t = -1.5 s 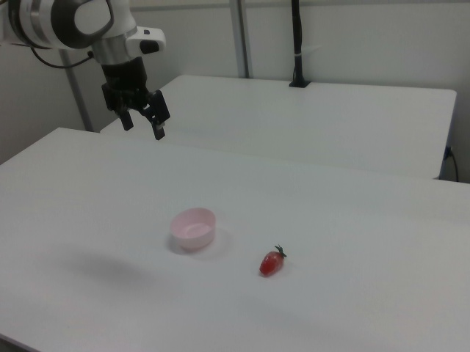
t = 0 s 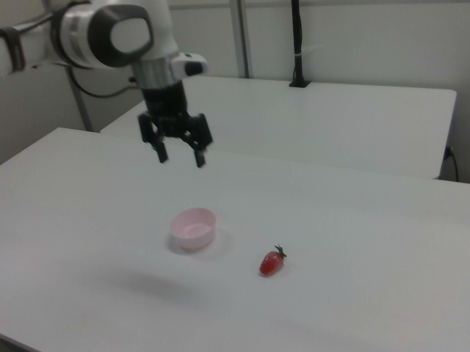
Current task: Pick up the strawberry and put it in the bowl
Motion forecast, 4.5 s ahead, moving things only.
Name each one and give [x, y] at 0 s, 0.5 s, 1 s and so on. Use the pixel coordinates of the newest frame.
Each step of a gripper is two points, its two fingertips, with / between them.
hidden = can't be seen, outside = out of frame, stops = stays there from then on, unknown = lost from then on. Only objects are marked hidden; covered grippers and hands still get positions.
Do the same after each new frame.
red strawberry: [272, 263] [272, 263] [272, 263] [268, 260] [243, 243] [212, 224] [193, 216] [195, 232] stops
gripper: [202, 165]/[168, 162] [266, 223]/[234, 216] [284, 262]/[256, 252] [280, 264]/[266, 257] [265, 245]/[253, 239] [210, 207]/[200, 203] [203, 217]/[193, 212] [203, 207]/[179, 197] [158, 159]/[136, 151] [146, 143]/[121, 136]

